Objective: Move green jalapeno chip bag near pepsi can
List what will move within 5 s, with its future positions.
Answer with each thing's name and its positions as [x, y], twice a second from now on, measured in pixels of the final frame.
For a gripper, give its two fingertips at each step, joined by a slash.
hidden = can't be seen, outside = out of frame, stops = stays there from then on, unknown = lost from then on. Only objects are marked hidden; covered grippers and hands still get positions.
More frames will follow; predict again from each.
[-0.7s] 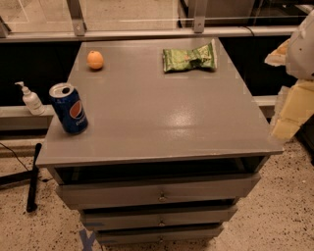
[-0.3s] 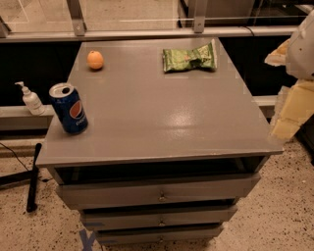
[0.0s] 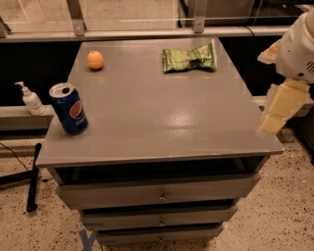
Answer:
robot gripper with yellow fingers: [261, 133]/[259, 58] [234, 113]/[242, 49] [213, 91]/[228, 34] [212, 77]/[234, 27] [209, 72]/[235, 31] [204, 71]/[233, 40] [199, 70]/[232, 49] [195, 69]/[226, 51] [198, 64]/[215, 52] [203, 59]/[208, 53] [200, 62]/[203, 57]

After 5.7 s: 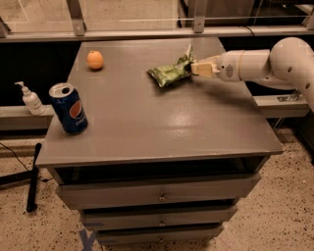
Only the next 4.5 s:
green jalapeno chip bag: [174, 70] [154, 84] [137, 95] [126, 102] [119, 106] [117, 108] [115, 109] [112, 114] stops
robot gripper with yellow fingers: [191, 68]/[194, 63] [173, 78]/[176, 73] [158, 85]/[160, 78] [147, 91]/[150, 84] [139, 95]/[142, 88] [137, 97]/[140, 90] [135, 98]/[138, 91] [128, 108]/[140, 87] [129, 114]/[149, 81] [132, 118]/[158, 76]

